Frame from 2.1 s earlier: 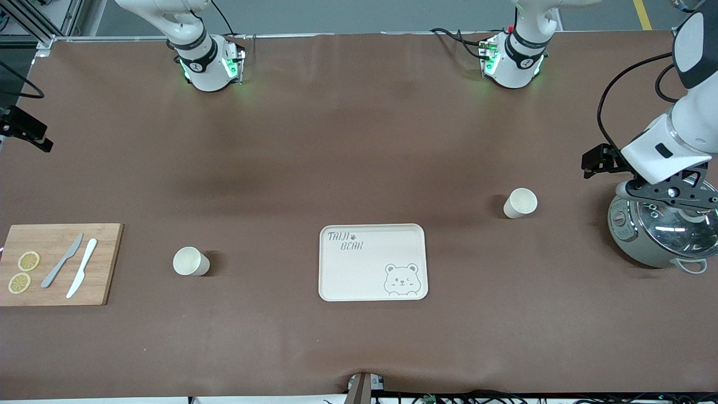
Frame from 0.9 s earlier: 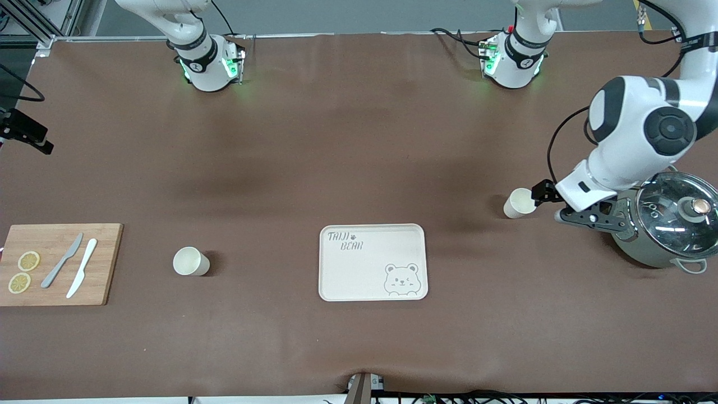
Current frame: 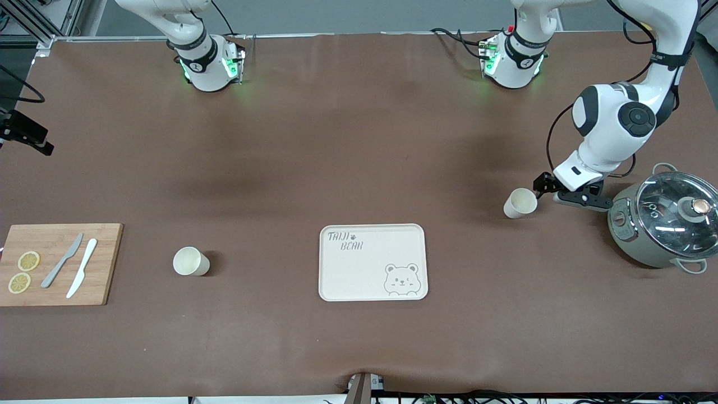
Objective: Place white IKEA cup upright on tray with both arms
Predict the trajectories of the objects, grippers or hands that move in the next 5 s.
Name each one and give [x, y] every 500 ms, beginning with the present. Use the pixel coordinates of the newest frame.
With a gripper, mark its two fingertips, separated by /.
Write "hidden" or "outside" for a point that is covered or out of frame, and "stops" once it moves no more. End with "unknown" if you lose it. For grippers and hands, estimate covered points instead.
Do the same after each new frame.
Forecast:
white cup: [519, 203] [519, 203] [519, 203] [519, 203] [518, 203] [517, 203] [503, 207] [485, 212] [448, 224] [413, 238] [402, 248]
robot's left gripper: [538, 197]/[570, 203] [534, 200]/[565, 206] [529, 204]/[560, 209] [516, 205]/[546, 209] [513, 207]/[539, 211] [521, 210]/[524, 211] [522, 213]/[523, 214] [496, 216]/[497, 216] [451, 227]/[452, 227] [421, 239]/[423, 239] [411, 254]/[412, 254]
robot's right gripper: [2, 150]/[50, 152] [4, 153]/[52, 155] [26, 166]/[69, 166] [67, 203]/[106, 202] [107, 235]/[143, 233] [143, 249]/[176, 246] [147, 253]/[180, 248] [151, 259]/[183, 254] [153, 265]/[185, 260] [159, 266]/[190, 261] [162, 266]/[192, 262]

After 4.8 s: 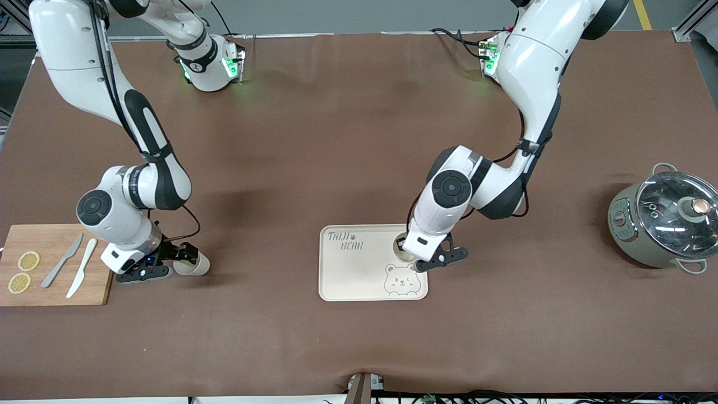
white cup: [405, 247] [397, 250] stops
white cup: [191, 261] [191, 261] [191, 261] [191, 262] [197, 264] [241, 263] [285, 267] [315, 270] [334, 265] [350, 259] [348, 262]
robot's left gripper: [414, 250]/[415, 250] [405, 255]/[406, 254] [400, 255]/[402, 254] [398, 256]/[401, 255] [388, 259]/[411, 251] [387, 260]/[415, 249] [393, 259]/[421, 247] [418, 258]/[448, 244] [489, 265]/[523, 255] [529, 272]/[563, 264] [556, 268]/[593, 263]
robot's right gripper: [162, 266]/[192, 261] [171, 267]/[187, 264] [181, 267]/[183, 266] [181, 268]/[182, 268] [181, 267]/[182, 267] [231, 263]/[232, 263] [275, 265]/[276, 265] [308, 269]/[309, 269] [326, 268]/[327, 269] [343, 258]/[344, 258] [340, 261]/[341, 261]

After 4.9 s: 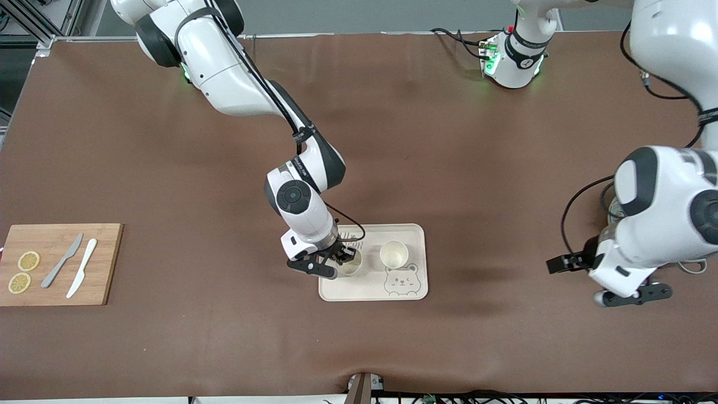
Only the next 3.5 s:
robot's left gripper: [551, 271]/[587, 264] [580, 231]/[624, 231] [596, 162]/[646, 163] [583, 153]/[631, 157] [597, 155]/[644, 161] [599, 151]/[648, 157] [593, 144]/[641, 152] unknown
robot's right gripper: [340, 261]/[341, 261] [336, 261]/[344, 263] [309, 254]/[338, 261] [229, 201]/[268, 208] [88, 169]/[128, 169] [45, 174]/[84, 174] [34, 175]/[77, 175] unknown

